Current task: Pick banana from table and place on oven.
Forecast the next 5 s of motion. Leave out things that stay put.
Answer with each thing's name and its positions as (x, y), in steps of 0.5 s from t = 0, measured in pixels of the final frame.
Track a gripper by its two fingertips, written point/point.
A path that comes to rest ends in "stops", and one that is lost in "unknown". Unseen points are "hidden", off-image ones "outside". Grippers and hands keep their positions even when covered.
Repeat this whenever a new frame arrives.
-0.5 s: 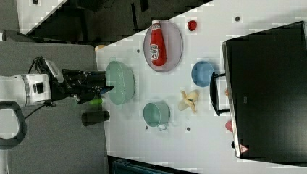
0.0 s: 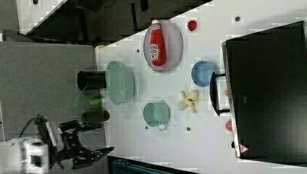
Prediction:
yellow peeled toy banana: (189, 100) (189, 100) (189, 100) (189, 100) (189, 100) (178, 99) (158, 98) (138, 96) (131, 92) (137, 87) (187, 96)
black robot gripper: (103, 125)/(115, 148) (125, 115)/(136, 134) (147, 104)/(158, 121) (167, 95)/(179, 110) (177, 97)/(188, 111) (172, 97)/(182, 110) (153, 97)/(163, 107) (134, 97)/(144, 105) (128, 95)/(137, 102) (134, 91)/(144, 99) (180, 98)/(190, 108)

